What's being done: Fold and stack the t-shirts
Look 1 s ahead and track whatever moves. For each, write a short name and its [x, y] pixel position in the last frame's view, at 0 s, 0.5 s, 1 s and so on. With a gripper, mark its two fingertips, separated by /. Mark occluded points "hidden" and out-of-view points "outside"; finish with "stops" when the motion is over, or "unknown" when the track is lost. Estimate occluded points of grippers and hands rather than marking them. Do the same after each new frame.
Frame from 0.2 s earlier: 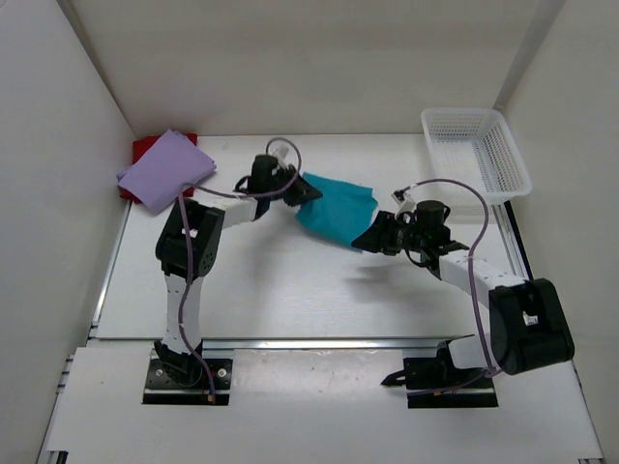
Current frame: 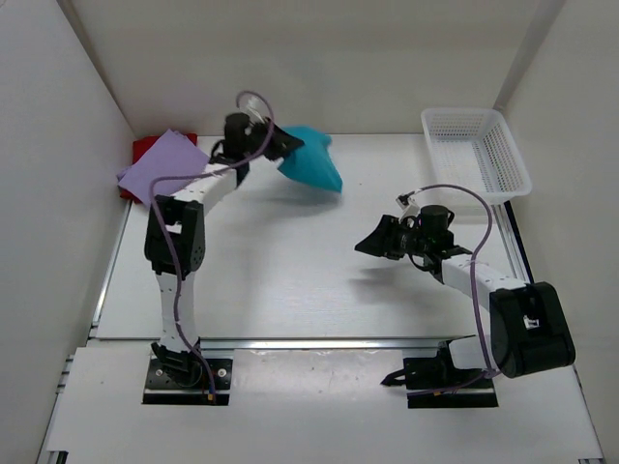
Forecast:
folded teal t-shirt: [309, 159] [186, 178] [180, 178]
robot's left gripper: [300, 142]/[301, 141] [153, 188]/[156, 162] [156, 221]/[161, 193]
robot's right gripper: [356, 247]/[365, 248] [340, 264]/[348, 264] [335, 285]/[344, 284]

